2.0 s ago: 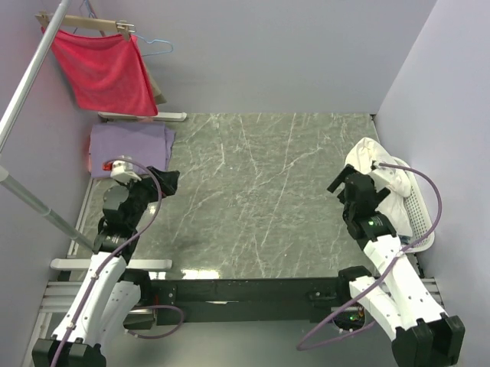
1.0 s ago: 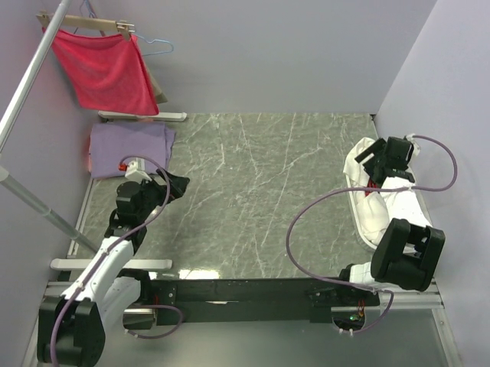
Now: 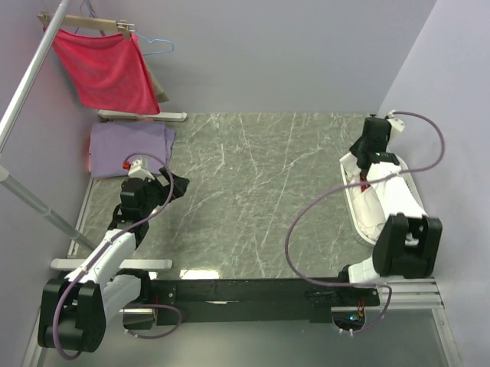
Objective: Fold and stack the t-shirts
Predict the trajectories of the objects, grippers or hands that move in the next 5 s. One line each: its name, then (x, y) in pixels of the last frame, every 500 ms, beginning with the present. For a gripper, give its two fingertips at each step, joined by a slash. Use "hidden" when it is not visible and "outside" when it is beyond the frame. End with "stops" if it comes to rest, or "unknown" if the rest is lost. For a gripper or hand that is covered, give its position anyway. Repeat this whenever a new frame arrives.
white t-shirt with red print: (375, 193) (358, 181) (283, 194) (255, 209) (246, 225) (242, 232) (242, 232) (243, 230) (246, 223) (257, 204) (270, 193)
robot's left gripper: (169, 188)/(188, 180) (168, 185)/(187, 178) (164, 186)/(183, 178) (147, 181)/(168, 172) (145, 183)/(165, 171) (157, 187)/(176, 176) (164, 211)/(182, 201) (171, 222)/(189, 211) (172, 224)/(190, 212) (173, 214)/(192, 203) (196, 178)/(217, 171)
robot's right gripper: (360, 148)/(360, 148) (329, 112)/(329, 112) (280, 113)/(280, 113) (209, 176)/(209, 176) (175, 265)/(183, 253) (243, 174)/(268, 170) (227, 186)/(246, 182) (221, 186)/(235, 183) (234, 180)/(234, 180) (294, 115)/(294, 115) (321, 111)/(321, 111)

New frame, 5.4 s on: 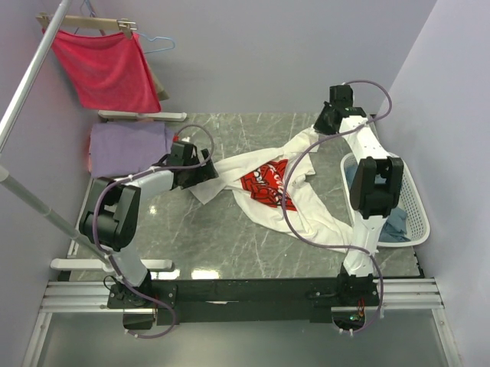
robot's left gripper: (196, 183)/(217, 175) (187, 198)/(207, 188) (190, 199)/(209, 187) (204, 188)/(204, 188) (181, 121)/(184, 120) (155, 125)/(161, 122) (165, 165)/(186, 155) (178, 182)/(197, 171) (185, 183)/(202, 171) (188, 182)/(199, 169) (198, 182)/(199, 182)
robot's right gripper: (317, 130)/(317, 130) (315, 128)/(315, 128) (313, 133)/(313, 133) (314, 136)/(314, 136) (331, 112)/(331, 112) (346, 114)/(346, 114) (348, 112)/(348, 112) (344, 114)/(344, 114) (343, 116)/(343, 116) stops

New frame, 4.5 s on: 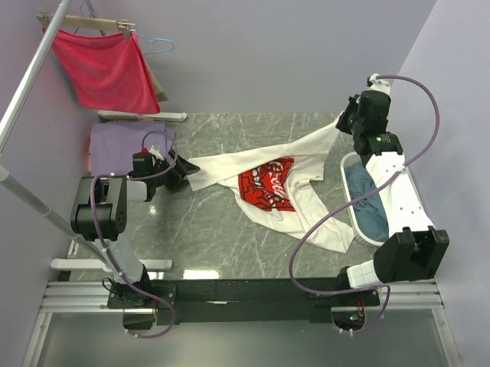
white t-shirt with red print: (283, 182) (283, 182) (281, 181) (271, 172) (268, 182) (266, 196) (255, 187) (246, 184) (245, 186) (244, 191) (243, 192)
robot's left gripper: (188, 182)/(199, 169) (197, 182)/(199, 181) (193, 176)/(193, 176) (157, 103)/(157, 103) (118, 110)/(118, 110) (166, 128)/(166, 128) (182, 134)/(182, 134) (182, 131)/(182, 131) (180, 137)/(180, 137) (178, 145)/(178, 145) (180, 153)/(180, 153)
robot's right gripper: (342, 117)/(342, 117) (342, 118)/(342, 118) (342, 118)/(342, 118) (378, 103)/(378, 103) (430, 120)/(430, 120) (367, 72)/(367, 72) (317, 89)/(317, 89) (314, 111)/(314, 111) (324, 122)/(324, 122) (324, 154)/(324, 154) (313, 170)/(313, 170)

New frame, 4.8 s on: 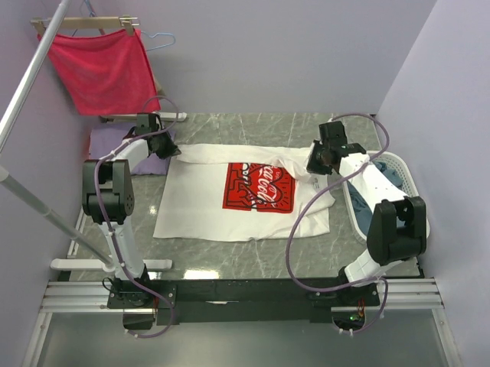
white t-shirt with red print: (243, 192) (243, 192) (243, 192) (243, 193) (243, 193) (243, 193) (243, 193) (254, 189) stops
robot's left gripper: (180, 152)/(180, 152) (180, 151)/(180, 151) (183, 152)/(183, 152) (184, 153)/(184, 152) (184, 153)/(184, 153) (184, 153)/(185, 153) (185, 154)/(185, 154) (184, 155)/(184, 155) (175, 158)/(193, 147) (189, 145)/(205, 136) (219, 156)/(236, 150)
robot's right gripper: (310, 170)/(310, 170) (316, 168)/(316, 168) (291, 162)/(291, 162) (299, 181)/(304, 183) (319, 157)/(332, 166) (315, 160)/(325, 166) (324, 162)/(324, 162) (344, 138)/(344, 138) (336, 135)/(351, 145) (344, 132)/(363, 145) (336, 138)/(355, 150)

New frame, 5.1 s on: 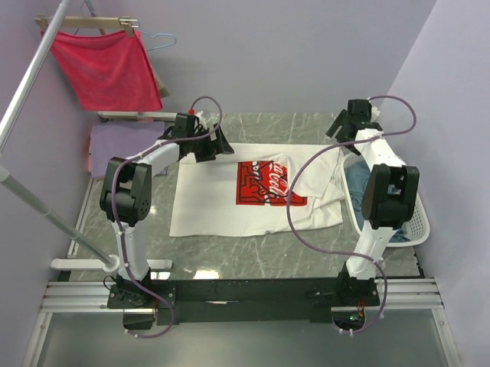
white t-shirt with red print: (257, 188) (257, 188) (257, 188) (257, 188) (258, 190) (259, 191) (259, 191) (260, 183) (257, 177) (253, 175) (253, 175)
white laundry basket: (385, 199) (385, 199) (385, 199) (386, 202) (397, 230) (400, 239) stops
blue t-shirt: (376, 201) (376, 201) (376, 201) (377, 204) (389, 234) (393, 242) stops
robot's left gripper: (216, 158)/(234, 151) (214, 161)/(232, 154) (213, 166)/(231, 159) (212, 167)/(230, 159) (208, 168)/(227, 162) (203, 163)/(222, 156) (206, 161)/(223, 153) (206, 155)/(222, 147) (196, 152)/(211, 143) (190, 157)/(208, 147) (202, 183)/(222, 176)
robot's right gripper: (333, 137)/(352, 149) (338, 155)/(357, 168) (332, 147)/(351, 159) (328, 133)/(346, 143) (342, 172)/(361, 184) (336, 154)/(355, 166) (316, 165)/(334, 175) (317, 159)/(335, 168) (306, 136)/(323, 144) (314, 121)/(334, 130) (297, 181)/(315, 184)

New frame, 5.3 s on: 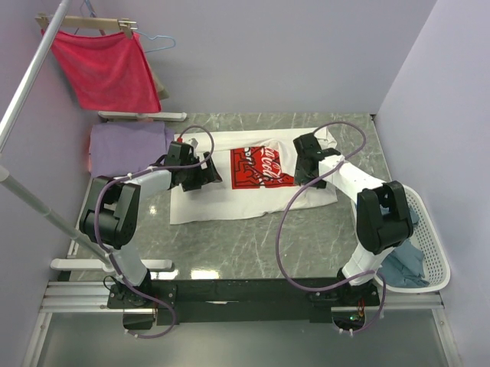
robot's left gripper: (201, 186)/(221, 179) (202, 187)/(221, 180) (203, 186)/(222, 179) (207, 181)/(226, 174) (209, 177)/(228, 171) stops
robot's right gripper: (302, 184)/(317, 187) (304, 190)/(310, 191) (308, 197)/(308, 197) (309, 206)/(309, 206) (302, 164)/(302, 164) (311, 157)/(325, 160) (316, 200)/(331, 203) (312, 203)/(326, 206) (317, 200)/(317, 200) (314, 179)/(314, 179) (299, 166)/(313, 168)

